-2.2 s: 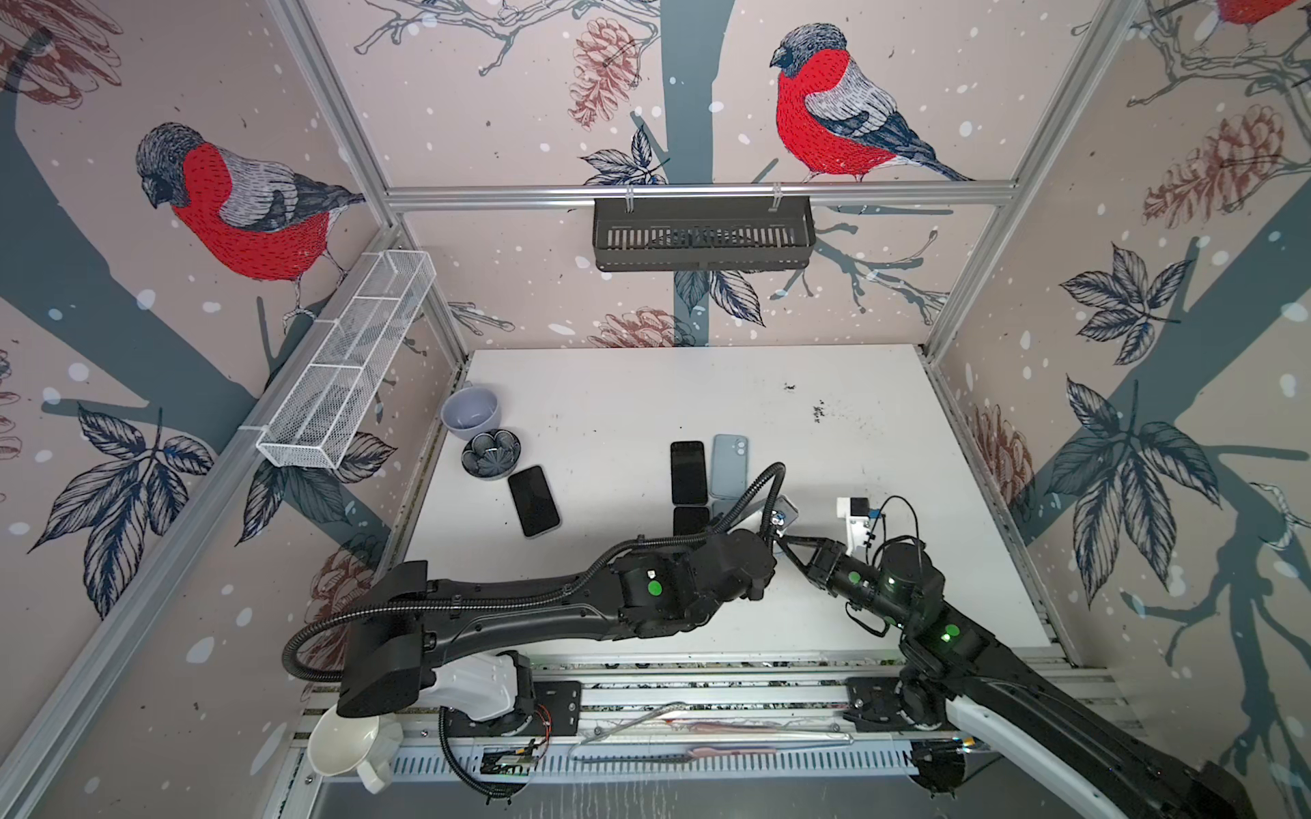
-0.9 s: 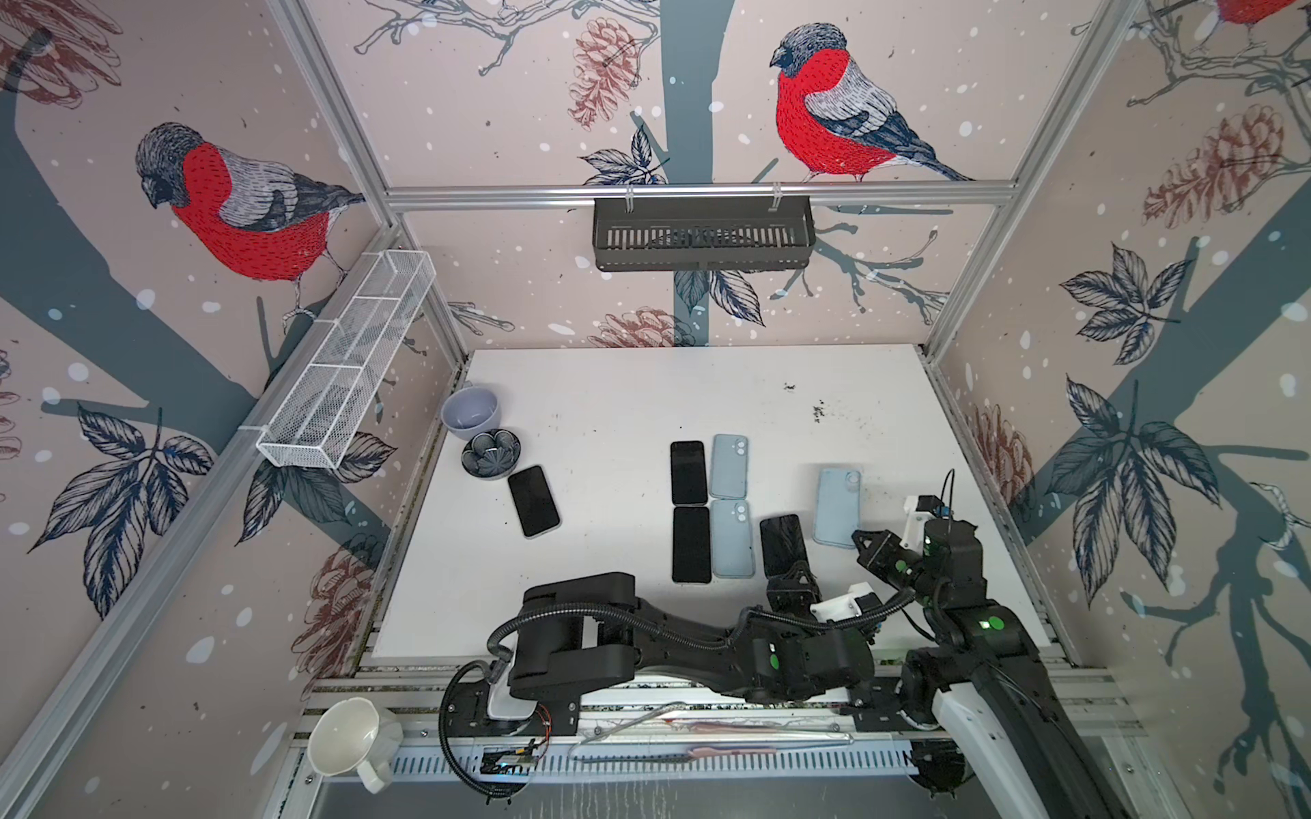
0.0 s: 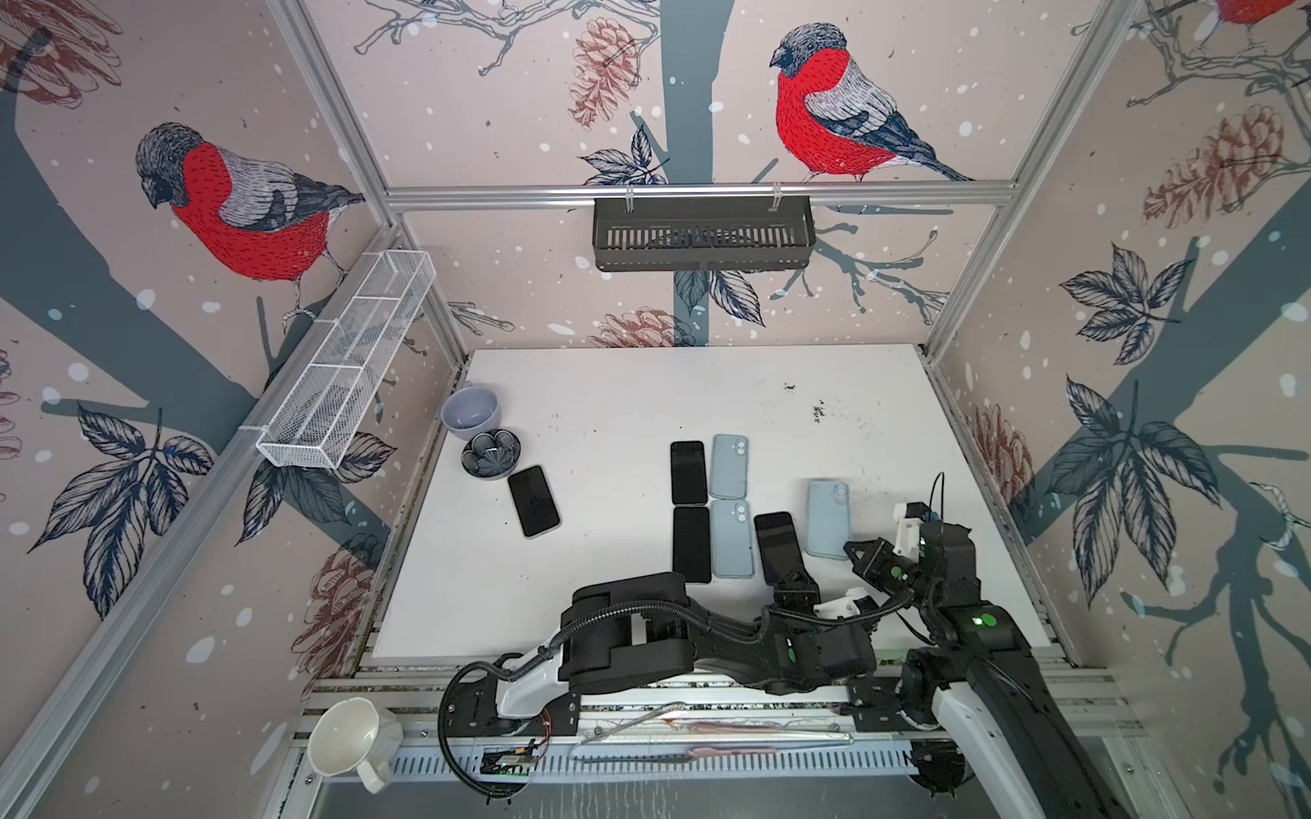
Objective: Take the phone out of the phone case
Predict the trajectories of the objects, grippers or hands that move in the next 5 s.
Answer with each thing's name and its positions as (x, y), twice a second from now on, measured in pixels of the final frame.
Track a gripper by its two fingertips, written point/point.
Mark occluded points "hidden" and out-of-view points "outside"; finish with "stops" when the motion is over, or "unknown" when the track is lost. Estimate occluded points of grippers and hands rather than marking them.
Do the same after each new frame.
light blue phone case: (828, 518) (825, 519) (820, 524) (812, 532) (813, 543) (823, 547) (815, 549) (805, 546) stops
robot's left gripper: (799, 564)/(802, 576) (793, 553)/(800, 584) (786, 550)/(802, 597) (756, 555)/(789, 603) (724, 549)/(771, 595) (713, 552)/(761, 597) (709, 546)/(759, 589) (707, 544)/(758, 586) (675, 529)/(733, 558) (660, 528)/(719, 551) (604, 503)/(663, 507)
robot's right gripper: (846, 547)/(848, 548) (844, 547)/(846, 549) (840, 550)/(842, 552) (831, 560)/(833, 561) (833, 570)/(835, 572) (842, 575)/(844, 577) (832, 579)/(835, 579) (821, 570)/(826, 571) (813, 570)/(822, 571) (794, 562)/(837, 565) (786, 534)/(831, 533)

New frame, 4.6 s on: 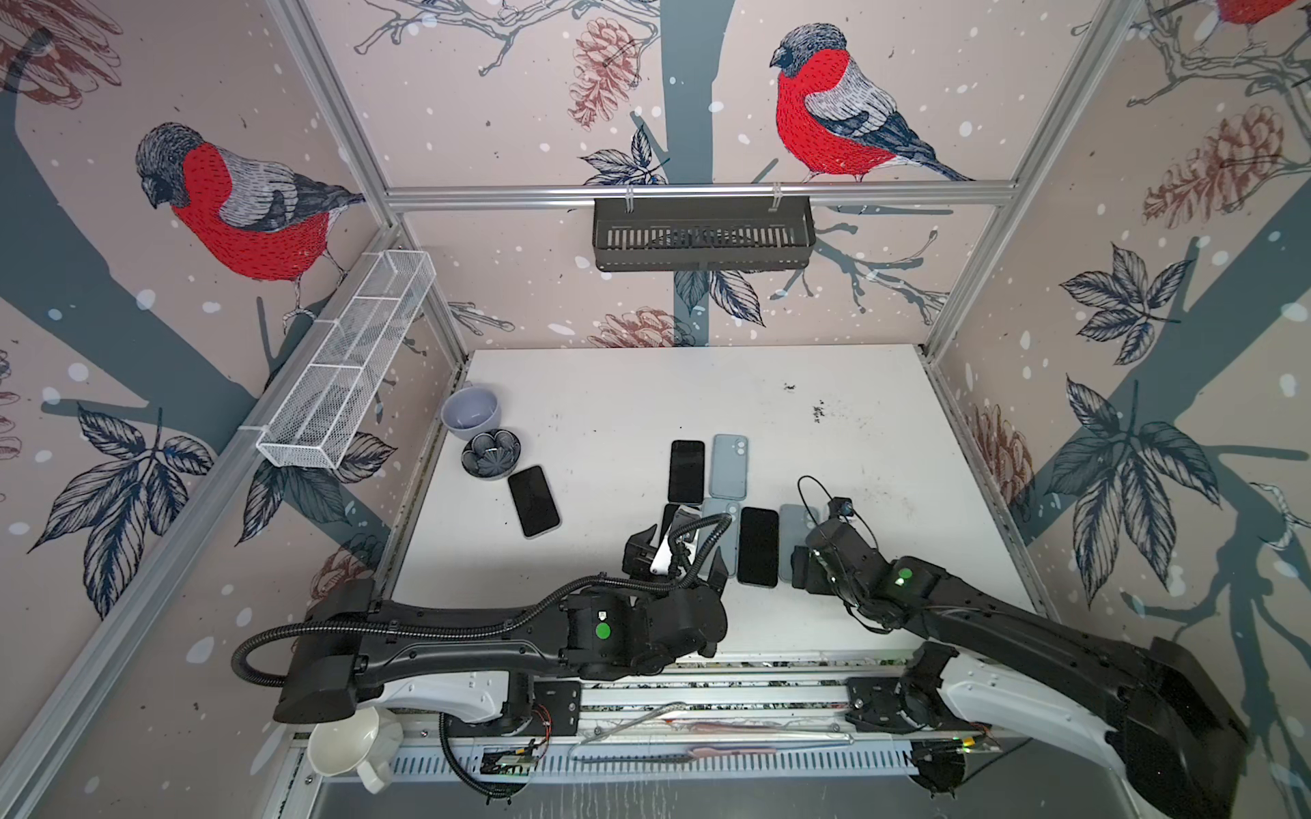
black phone in pale case: (533, 500) (533, 500) hidden hidden (533, 500) (533, 500) (533, 500) (533, 500) (533, 500) (541, 499) (574, 500)
robot's left gripper: (657, 527)/(716, 549) (590, 499)/(649, 498) (531, 487)/(586, 476) (509, 505)/(561, 492) (506, 510)/(554, 492) (514, 513)/(556, 494) (513, 514)/(553, 497) (514, 507)/(555, 493) (513, 503)/(553, 488) (526, 503)/(561, 490) (542, 491)/(579, 480)
robot's right gripper: (792, 559)/(838, 563) (786, 532)/(831, 529) (753, 542)/(793, 530) (736, 543)/(773, 525) (722, 546)/(757, 526) stops

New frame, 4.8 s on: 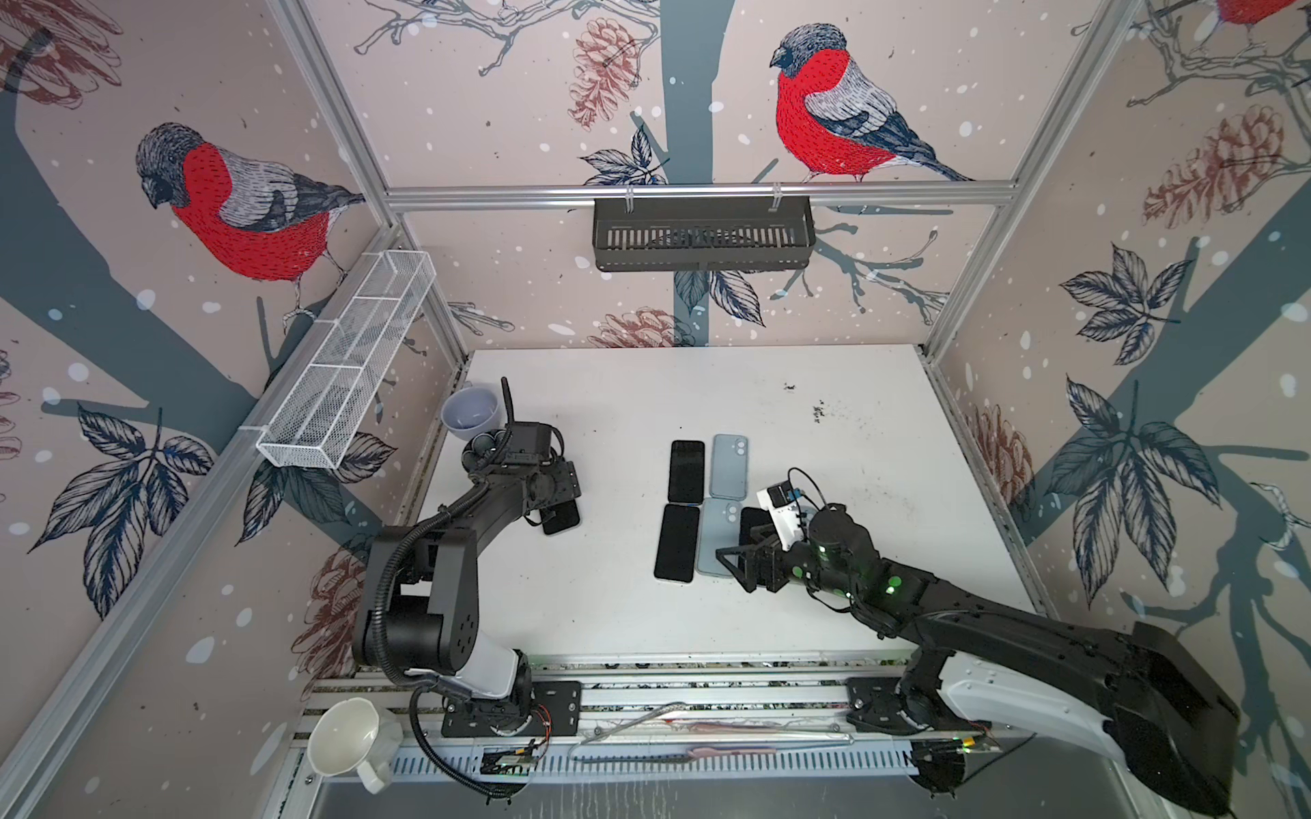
black phone in pale case: (555, 498) (611, 505) (667, 512) (703, 518) (719, 511) (735, 505) (744, 506) (725, 538) (718, 553) (707, 550) (707, 521)
robot's left gripper: (536, 495)/(572, 483) (570, 476)/(608, 471) (644, 470)/(686, 477) (667, 480)/(711, 490) (666, 484)/(710, 494) (666, 481)/(720, 504) (681, 506)/(722, 556) (685, 515)/(712, 561) (699, 537)/(708, 555) (694, 548)/(697, 555) (673, 510)/(678, 513)
robot's right gripper: (718, 553)/(751, 533) (704, 550)/(736, 526) (681, 543)/(707, 516) (680, 532)/(698, 515) (686, 528)/(688, 526) (725, 518)/(729, 515) (739, 533)/(741, 527) (725, 569)/(725, 562) (720, 580)/(720, 573) (718, 593)/(721, 554) (764, 543)/(788, 493)

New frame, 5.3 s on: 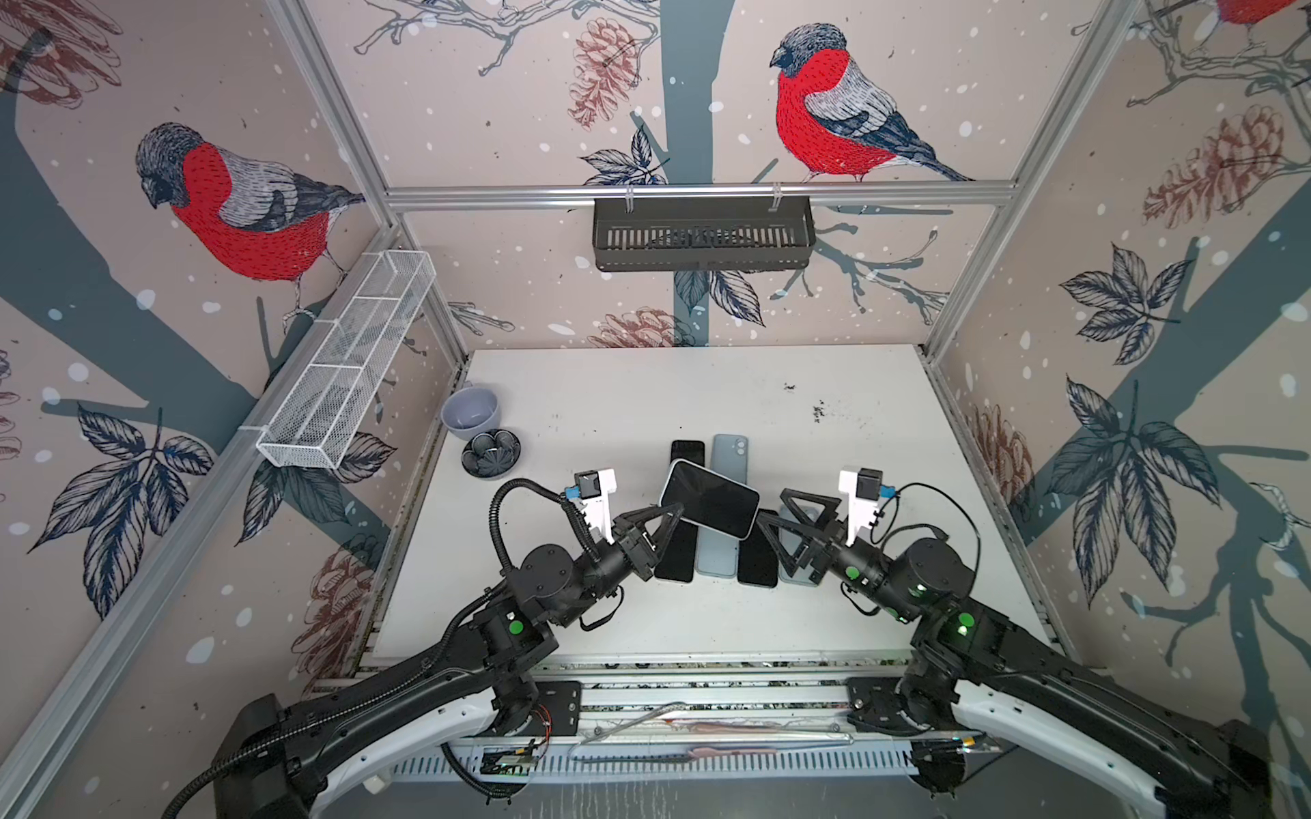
black phone in pale case: (709, 500) (696, 494) (692, 495) (692, 497) (690, 494) (689, 493) (690, 504) (691, 514) (694, 521) (700, 524) (705, 526)
robot's left gripper: (678, 503)/(681, 505) (661, 503)/(662, 502) (660, 505)/(660, 505) (660, 509)/(660, 508) (662, 509)/(662, 508) (660, 510)/(659, 510) (659, 526)/(658, 526) (655, 532)/(655, 532) (660, 532)/(660, 532) stops
robot's right gripper: (758, 517)/(781, 494) (747, 538)/(755, 526) (744, 536)/(744, 528) (740, 532)/(740, 530) (741, 535)/(741, 534) (731, 528)/(732, 526) (742, 539)/(753, 520) (752, 567)/(752, 539) (744, 569)/(741, 550) stops

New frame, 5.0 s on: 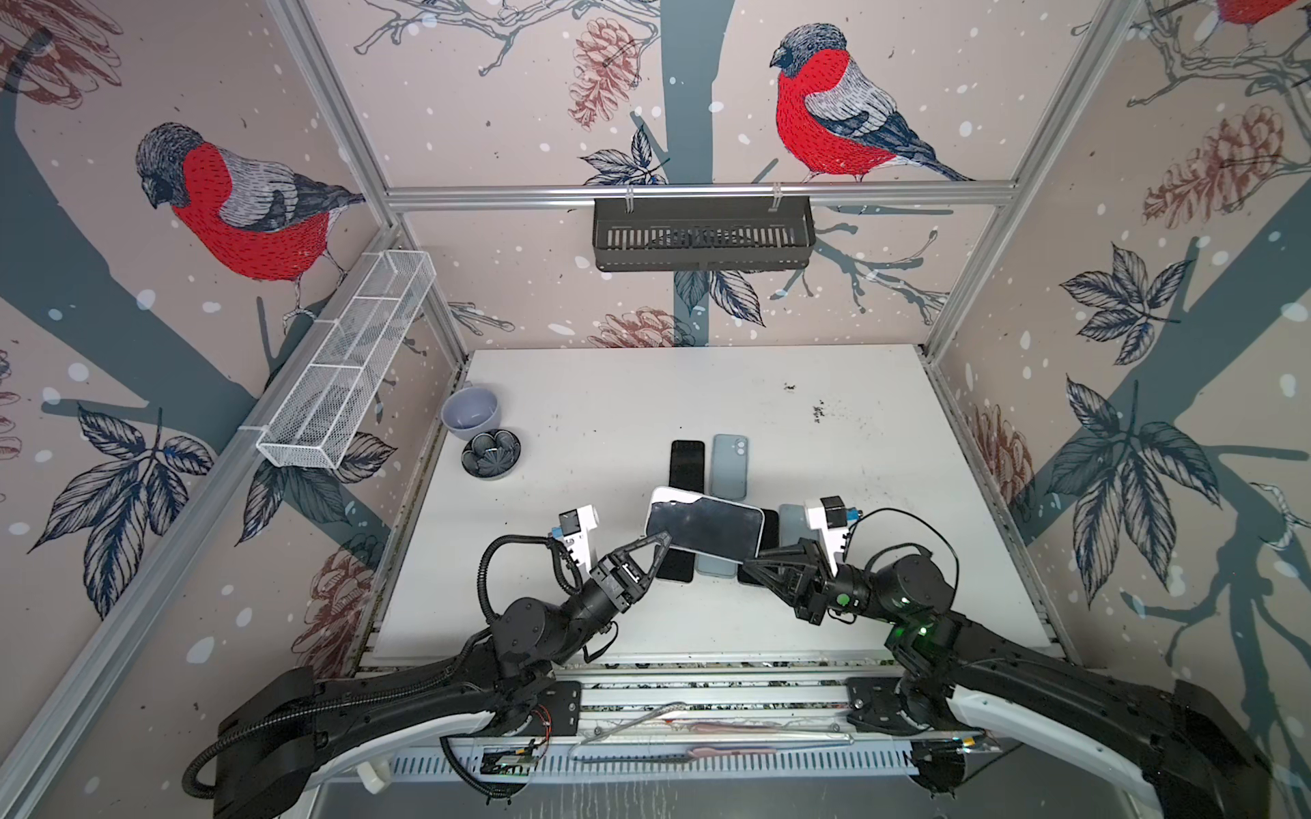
black phone in pale case: (705, 526) (715, 518) (715, 495) (691, 480) (699, 480) (727, 500) (723, 504) (723, 506) (721, 511) (723, 503) (726, 492)
robot's left gripper: (670, 534)/(669, 534) (680, 524)/(680, 524) (680, 496)/(680, 496) (659, 474)/(662, 475) (687, 472)/(692, 477) (714, 485)/(716, 492) (706, 491)/(707, 498) (705, 492)/(707, 499) (712, 495)/(713, 503) (730, 479)/(729, 486) (729, 472)/(729, 479)
robot's right gripper: (745, 562)/(744, 559) (749, 561)/(750, 555) (738, 544)/(740, 538) (748, 531)/(781, 482) (742, 504)/(782, 454) (754, 533)/(767, 472) (742, 539)/(742, 498) (742, 538)/(741, 518) (737, 539)/(736, 532) (720, 535)/(719, 527) (730, 523)/(730, 515)

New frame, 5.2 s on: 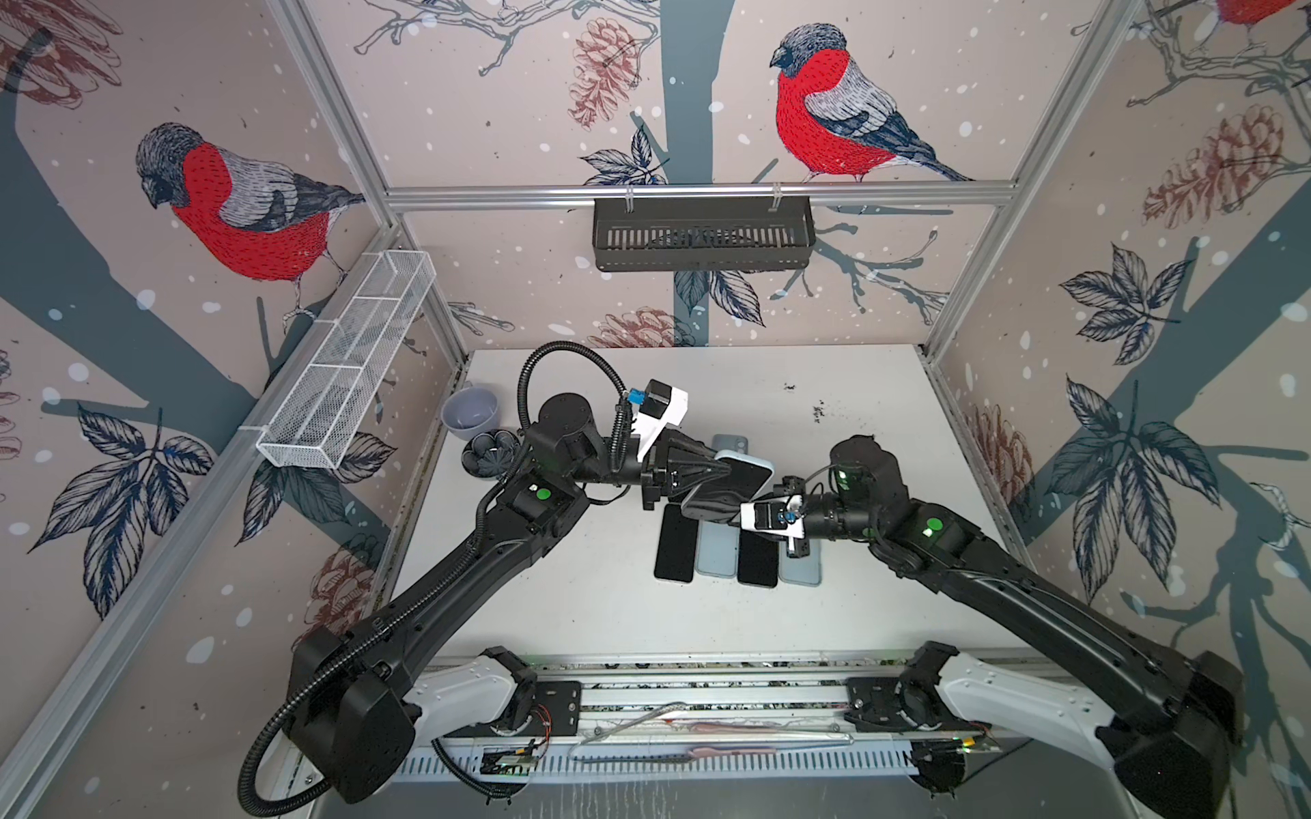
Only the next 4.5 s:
black phone in pale case: (727, 487) (723, 491) (711, 475) (702, 465) (693, 456) (699, 459) (700, 459) (702, 460) (709, 465) (729, 469)
robot's left gripper: (730, 464)/(730, 470) (733, 459)/(733, 465) (709, 433)/(710, 436) (666, 412)/(665, 410) (661, 413)/(660, 412) (673, 421)/(672, 420) (675, 422)/(674, 420) (675, 421)/(674, 419) (689, 430)/(688, 429) (701, 434)/(702, 426)
robot's right gripper: (730, 524)/(729, 511) (725, 521)/(725, 505) (736, 487)/(751, 441) (753, 470)/(768, 451) (732, 510)/(736, 494) (730, 509)/(734, 493) (733, 511)/(736, 495) (734, 511)/(737, 497) (737, 499)/(740, 490) (744, 498)/(744, 498)

